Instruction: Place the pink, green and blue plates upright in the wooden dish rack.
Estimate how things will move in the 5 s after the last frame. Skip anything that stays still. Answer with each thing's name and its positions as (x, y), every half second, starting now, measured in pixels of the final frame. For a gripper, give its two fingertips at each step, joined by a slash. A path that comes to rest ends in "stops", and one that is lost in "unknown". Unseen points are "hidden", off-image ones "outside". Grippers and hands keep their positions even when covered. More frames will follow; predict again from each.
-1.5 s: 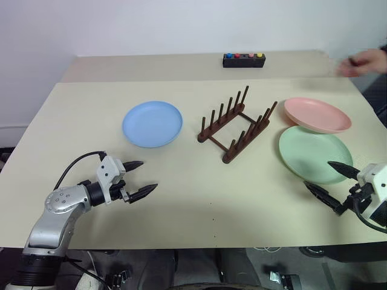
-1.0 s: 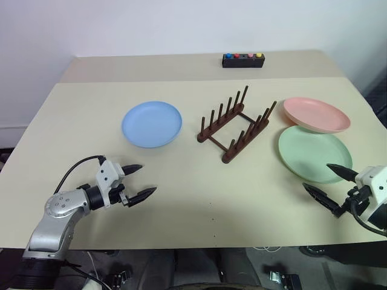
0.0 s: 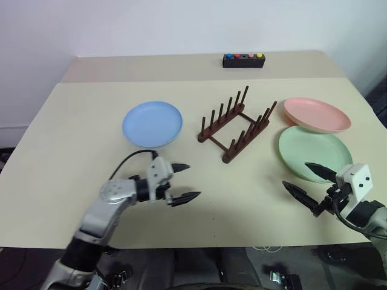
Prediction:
wooden dish rack: (236, 127) (239, 127) (241, 127) (242, 142) (240, 162) (242, 178) (250, 174) (255, 170) (255, 173) stops
left gripper: (190, 167)/(201, 193) (209, 162)/(219, 178) (229, 156)/(236, 163) (223, 169)/(227, 175) (211, 183)/(212, 192) (204, 195)/(203, 205) (213, 190)/(212, 200) (217, 185)/(216, 196) (217, 188)/(216, 199) (216, 181)/(218, 210) (198, 203)/(198, 206)
right gripper: (304, 163)/(282, 181) (292, 169)/(272, 192) (280, 176)/(263, 202) (280, 176)/(264, 202) (280, 176)/(264, 202) (282, 178)/(265, 203) (300, 179)/(281, 204) (317, 179)/(296, 204) (317, 178)/(296, 202) (316, 178)/(295, 201) (302, 207)/(301, 210)

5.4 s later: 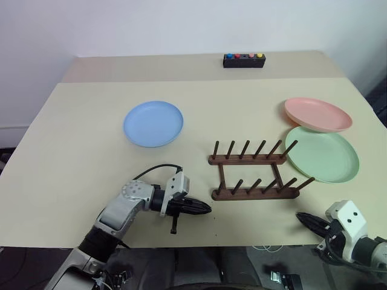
wooden dish rack: (255, 174) (256, 173) (255, 167) (252, 157) (248, 149) (247, 145) (247, 145) stops
left gripper: (211, 208)/(211, 211) (219, 201)/(219, 204) (219, 192)/(219, 195) (217, 180)/(217, 183) (215, 171)/(215, 174) (213, 169)/(213, 171) (213, 170)/(213, 172) (212, 171)/(212, 174) (214, 167)/(214, 170) (213, 165)/(213, 167) (203, 171)/(203, 174)
right gripper: (298, 213)/(296, 215) (288, 196)/(287, 199) (287, 193)/(286, 195) (280, 178)/(279, 181) (276, 168)/(275, 171) (274, 164)/(273, 167) (273, 164)/(272, 166) (272, 164)/(271, 166) (271, 164)/(270, 166) (276, 162)/(273, 167) (305, 153)/(290, 167)

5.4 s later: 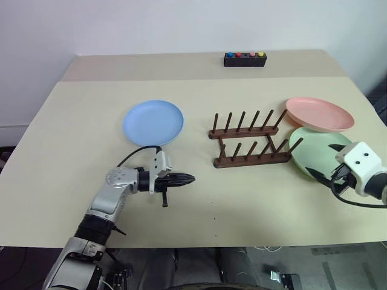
pink plate: (318, 115) (317, 112) (327, 103) (338, 87) (331, 65) (309, 67) (300, 83) (298, 93) (297, 101) (295, 110) (294, 118)
left gripper: (195, 177)/(195, 180) (205, 177)/(205, 179) (202, 175)/(202, 178) (201, 173)/(201, 176) (198, 169)/(198, 171) (196, 167)/(196, 169) (197, 169)/(197, 172) (197, 171)/(197, 174) (198, 170)/(198, 174) (199, 168)/(199, 171) (200, 166)/(200, 169)
right gripper: (328, 145)/(305, 167) (336, 118)/(316, 142) (326, 124)/(319, 131) (328, 119)/(325, 122) (322, 102)/(318, 106) (309, 102)/(303, 106) (305, 111)/(299, 115) (306, 116)/(300, 120) (308, 119)/(301, 122) (310, 117)/(302, 125) (322, 116)/(310, 131)

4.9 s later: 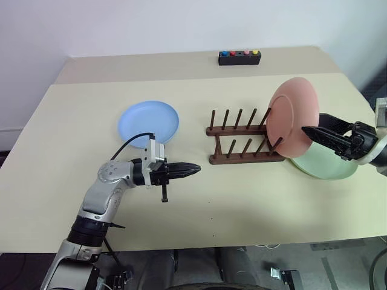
green plate: (321, 150) (321, 150) (324, 150) (331, 152) (369, 61) (319, 35) (274, 58) (271, 83) (271, 97) (269, 106) (267, 112)
left gripper: (200, 167)/(200, 169) (201, 163)/(201, 166) (203, 160)/(203, 163) (201, 163)/(201, 166) (198, 154)/(198, 156) (194, 150)/(194, 153) (192, 153)/(192, 155) (191, 155)/(191, 158) (190, 157)/(190, 159) (191, 156)/(191, 159) (193, 155)/(193, 157)
right gripper: (312, 114)/(301, 127) (348, 133)/(333, 152) (328, 169)/(319, 185) (325, 171)/(322, 176) (362, 87)/(356, 91) (321, 61)/(314, 66) (283, 74)/(277, 78) (282, 88)/(276, 90) (281, 100)/(275, 102) (280, 104)/(274, 106) (283, 101)/(275, 104)

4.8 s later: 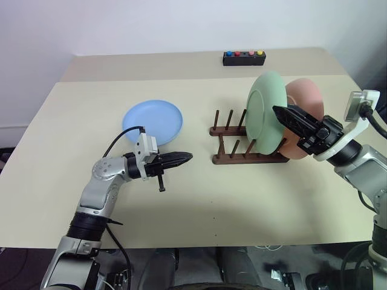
green plate: (266, 113) (269, 112) (268, 115) (268, 118) stops
blue plate: (152, 124) (152, 124) (152, 124) (152, 124) (152, 124) (150, 121) (151, 120) (154, 116) (155, 103) (186, 51) (220, 35)
left gripper: (192, 155)/(192, 157) (193, 155)/(193, 157) (172, 135)/(178, 145) (151, 115)/(163, 133) (128, 101)/(144, 122) (113, 103)/(128, 119) (123, 112)/(136, 122) (125, 109)/(132, 116) (125, 98)/(126, 100) (144, 47)/(146, 49) (171, 29)/(174, 30)
right gripper: (279, 105)/(272, 107) (290, 94)/(281, 98) (276, 103)/(265, 121) (261, 112)/(248, 143) (246, 129)/(235, 166) (243, 129)/(233, 169) (242, 127)/(232, 167) (243, 126)/(233, 167) (242, 119)/(232, 161) (223, 91)/(215, 131) (221, 74)/(219, 110)

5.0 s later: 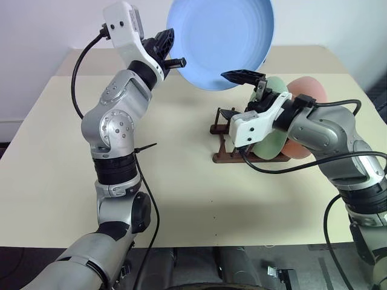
blue plate: (220, 35) (238, 43) (233, 43) (244, 9) (243, 12) (231, 45) (234, 72) (232, 84) (232, 92) (232, 100) (233, 115)
left gripper: (171, 29)/(174, 30) (187, 33)/(189, 34) (165, 36)/(182, 30) (121, 76)/(148, 80) (170, 129)/(186, 149) (177, 137)/(190, 159) stops
right gripper: (221, 74)/(219, 110) (223, 92)/(226, 100) (221, 92)/(225, 100) (221, 59)/(220, 65) (236, 27)/(220, 37) (237, 45)/(223, 49) (237, 63)/(228, 64) (234, 71)/(227, 72) (235, 77)/(228, 77) (236, 83)/(229, 83) (238, 82)/(224, 81)

